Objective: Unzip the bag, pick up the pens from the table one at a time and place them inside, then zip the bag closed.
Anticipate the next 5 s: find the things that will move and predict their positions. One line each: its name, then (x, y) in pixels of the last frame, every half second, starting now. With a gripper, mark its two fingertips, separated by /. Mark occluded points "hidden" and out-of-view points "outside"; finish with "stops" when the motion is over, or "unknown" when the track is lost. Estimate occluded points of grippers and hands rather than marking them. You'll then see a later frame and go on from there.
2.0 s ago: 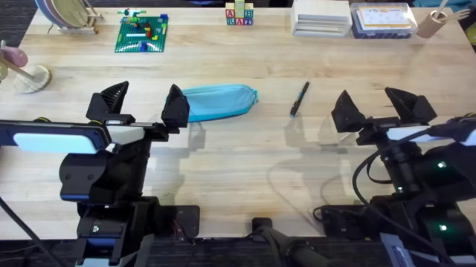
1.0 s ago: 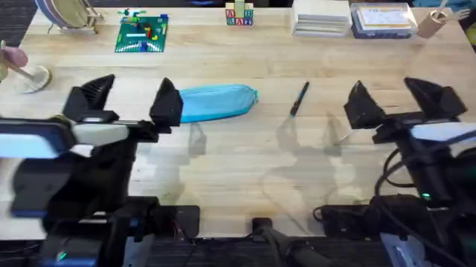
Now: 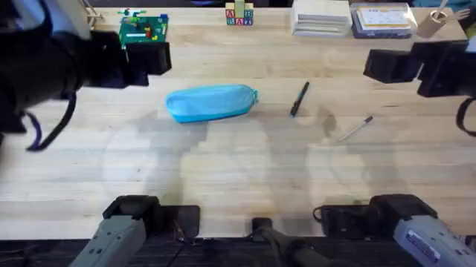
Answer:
left gripper: (119, 37)/(168, 46) (155, 39)/(176, 49) (156, 49)/(178, 61) (151, 59)/(175, 74) (134, 64)/(164, 89) (149, 67)/(167, 96) (157, 67)/(167, 98) (167, 76)/(172, 108) (170, 78)/(174, 110) (173, 80)/(176, 111) (174, 85)/(176, 109)
right gripper: (368, 53)/(414, 45) (353, 62)/(387, 49) stops

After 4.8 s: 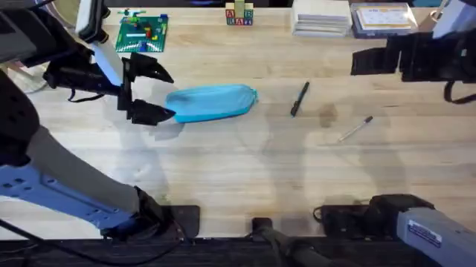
left gripper: (174, 82)/(176, 113) (174, 89)/(176, 103) (173, 93)/(176, 98) stops
right gripper: (352, 63)/(385, 50) (352, 63)/(385, 50) (352, 64)/(385, 50) (347, 69)/(381, 54) (336, 84)/(370, 61) (329, 89)/(356, 60) (313, 93)/(328, 61) (302, 92)/(308, 60) (298, 81)/(303, 54) (292, 86)/(293, 56) (284, 94)/(281, 62)

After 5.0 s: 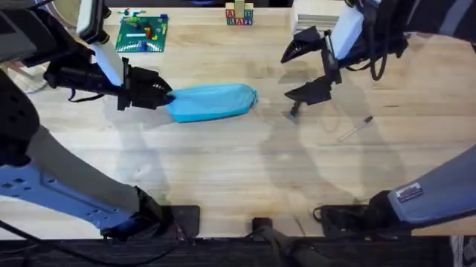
right gripper: (284, 94)/(281, 62) (277, 99)/(272, 68) (271, 102)/(265, 71) (265, 104)/(260, 75) (259, 106)/(253, 78) (254, 107)/(249, 80) (254, 108)/(249, 81) (253, 104)/(249, 83) (251, 98)/(250, 88) (251, 94)/(251, 89) (250, 90)/(251, 86)

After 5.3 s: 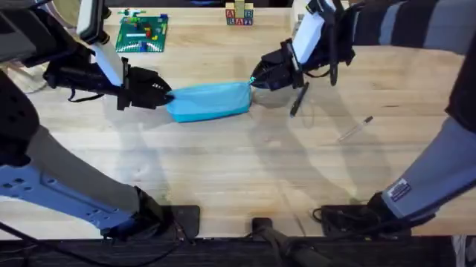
right gripper: (250, 84)/(251, 79) (248, 83)/(248, 77) (234, 87)/(234, 82) (216, 90)/(215, 85) (195, 92)/(195, 86) (181, 92)/(181, 87) (173, 90)/(173, 85) (169, 94)/(169, 81) (166, 104)/(164, 73) (171, 99)/(169, 61) (184, 76)/(185, 36)

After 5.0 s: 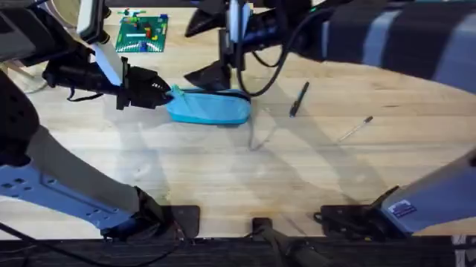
left gripper: (172, 93)/(174, 97) (172, 93)/(174, 97) (172, 85)/(175, 108) (164, 69)/(166, 105) (148, 59)/(158, 96) (137, 61)/(156, 90) (155, 75)/(160, 84) stops
right gripper: (184, 76)/(185, 36) (231, 74)/(239, 42) (254, 83)/(267, 53) (263, 87)/(279, 57) (263, 87)/(279, 57) (264, 85)/(278, 59) (268, 75)/(273, 68) (264, 76)/(267, 71) (250, 92)/(252, 87) (241, 93)/(242, 88) (236, 99)/(236, 94)

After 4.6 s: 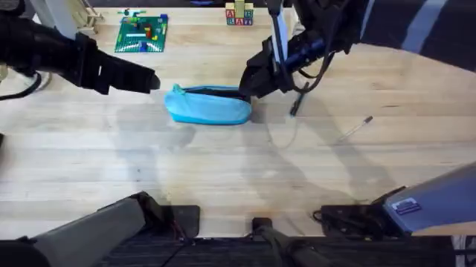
right gripper: (239, 92)/(240, 88) (235, 101)/(235, 95) (234, 108)/(232, 95) (236, 110)/(233, 83) (244, 109)/(242, 72) (275, 96)/(286, 66) (306, 83)/(330, 59) (355, 90)/(387, 100) (391, 96)/(428, 133) (371, 104)/(399, 139) (348, 116)/(371, 147)

